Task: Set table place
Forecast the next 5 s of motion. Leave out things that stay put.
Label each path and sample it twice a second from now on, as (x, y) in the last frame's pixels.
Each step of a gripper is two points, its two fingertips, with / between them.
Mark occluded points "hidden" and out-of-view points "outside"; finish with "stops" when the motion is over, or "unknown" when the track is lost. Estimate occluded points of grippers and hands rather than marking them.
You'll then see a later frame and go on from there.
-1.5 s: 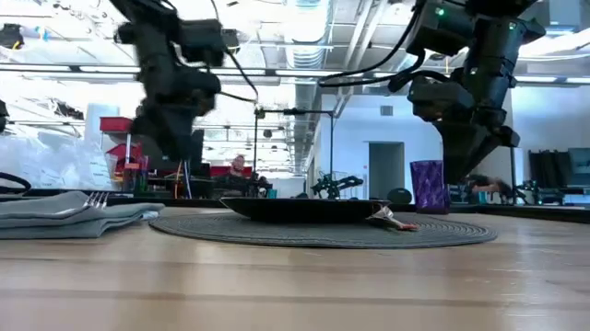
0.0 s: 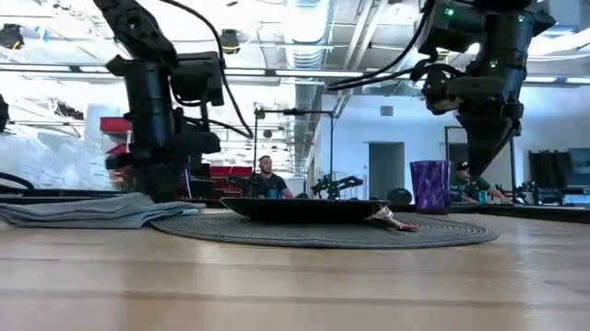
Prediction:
purple textured cup: (431, 187) (431, 187) (431, 187) (431, 187) (431, 187) (431, 187) (431, 187) (432, 186) (443, 184) (457, 179) (463, 180)
left gripper: (164, 206)/(160, 202) (155, 199)/(155, 196) (146, 193)/(150, 191) (102, 199)/(107, 196) (67, 200)/(71, 197) (62, 195)/(65, 192) outside outside outside (258, 15)/(251, 0) (257, 18)/(257, 0)
right gripper: (476, 178)/(471, 177) (466, 177)/(461, 175) (456, 176)/(451, 174) (454, 177)/(449, 175) (450, 165)/(446, 163) (443, 138)/(437, 135) (438, 131)/(428, 129) (428, 176)/(418, 173) (436, 191)/(428, 189) (451, 189)/(445, 186) (453, 185)/(446, 182)

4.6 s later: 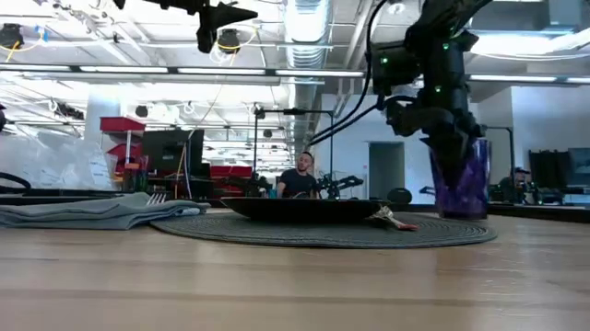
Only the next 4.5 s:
left gripper: (258, 15)/(251, 0) (257, 18)/(259, 0) (255, 17)/(255, 0) (174, 28)/(174, 12) (156, 79)/(156, 62) (166, 107)/(167, 92) (166, 106)/(167, 96) stops
right gripper: (454, 188)/(448, 186) (453, 184)/(445, 181) (446, 139)/(436, 135) (436, 37)/(433, 27) (450, 47)/(449, 35) (454, 86)/(456, 74) (476, 116)/(475, 108) (493, 142)/(490, 136) (493, 146)/(490, 140) (492, 151)/(490, 143)

